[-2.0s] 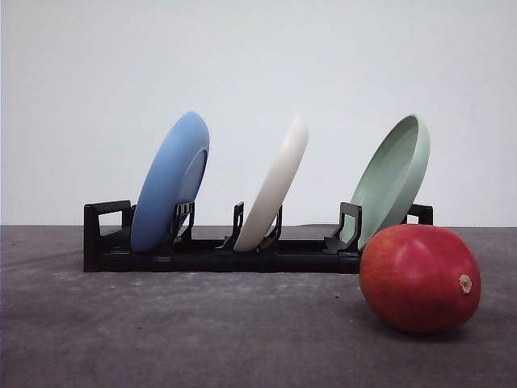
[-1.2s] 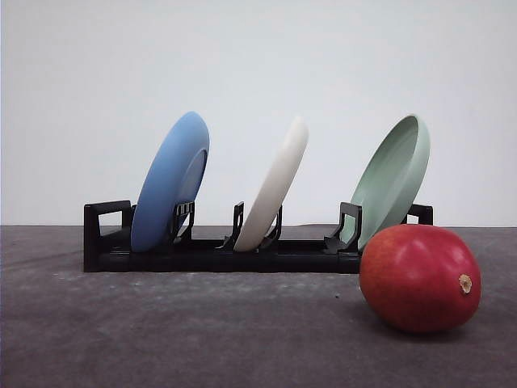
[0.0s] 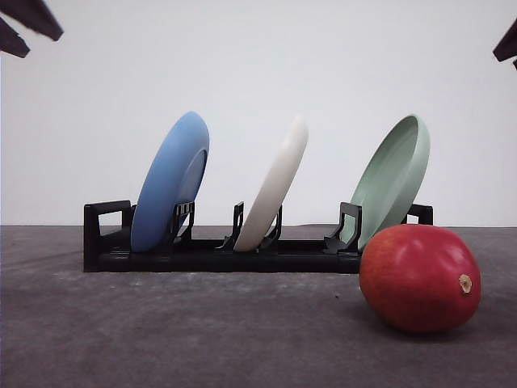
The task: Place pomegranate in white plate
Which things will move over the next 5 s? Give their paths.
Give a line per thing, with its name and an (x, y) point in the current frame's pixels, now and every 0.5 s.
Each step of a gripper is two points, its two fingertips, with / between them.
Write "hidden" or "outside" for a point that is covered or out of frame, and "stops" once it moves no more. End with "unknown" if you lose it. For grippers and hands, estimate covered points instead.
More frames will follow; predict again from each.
white plate: (271, 184) (271, 184) (271, 184) (271, 184) (271, 184) (271, 184) (258, 156) (239, 100) (193, 68) (162, 114) (179, 203)
robot's left gripper: (34, 43)/(58, 28) (116, 12)/outside (236, 73)/(260, 66) (286, 148)/(315, 148) (302, 160)/(309, 161) (307, 159)/(307, 159) (301, 108)/(302, 108) (293, 20)/(293, 20) outside outside (276, 164)/(277, 164)

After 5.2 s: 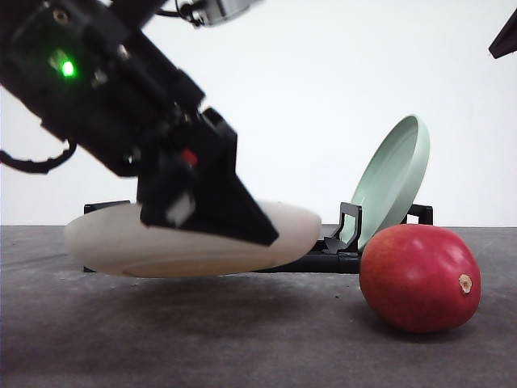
white plate: (193, 238) (196, 286) (196, 307) stops
red pomegranate: (420, 278) (420, 278) (420, 278) (420, 278) (420, 278) (420, 278) (420, 278) (420, 278) (421, 266) (350, 217) (254, 231)
robot's left gripper: (273, 227)/(273, 227) (286, 294)/(287, 296) (250, 276)/(269, 304) (133, 176)/(153, 166) (32, 121)/(57, 111) (21, 115)/(47, 106) stops
robot's right gripper: (490, 55)/(514, 71) (490, 55)/(514, 71) (490, 55)/(513, 71) (490, 55)/(514, 71) (498, 69)/outside (495, 135)/outside (405, 207)/(462, 219) (364, 243)/(434, 255) (372, 304)/(426, 313) (317, 202)/(362, 217) (194, 256)/(242, 265)

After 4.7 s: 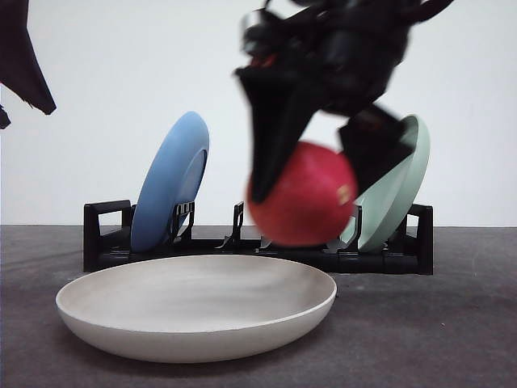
red pomegranate: (301, 193) (223, 255) (217, 264) (212, 268) (208, 268) (205, 268) stops
robot's left gripper: (21, 115)/(47, 106) (21, 115)/(47, 106) (21, 115)/(47, 106) (21, 115)/(47, 105) (21, 115)/(47, 105) (21, 115)/(47, 106) (33, 111)/(34, 110) (30, 113)/(30, 113) (16, 113)/(16, 113) outside outside
robot's right gripper: (260, 210)/(305, 224) (180, 274)/(228, 280) (172, 288)/(220, 293) (154, 282)/(220, 290) (198, 166)/(253, 187) (365, 172)/(414, 197) (447, 171)/(456, 176) (447, 166)/(449, 167) stops

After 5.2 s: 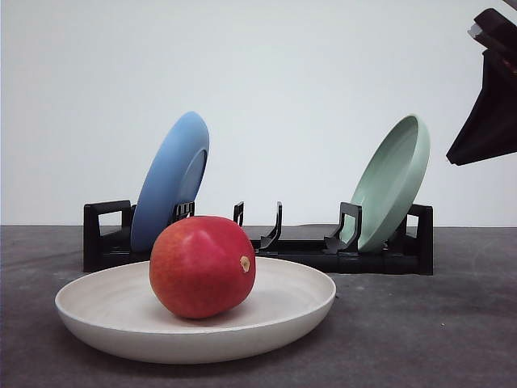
robot's right gripper: (444, 162)/(446, 163) (435, 144)/(437, 145) (447, 137)/(449, 138) outside outside outside stops

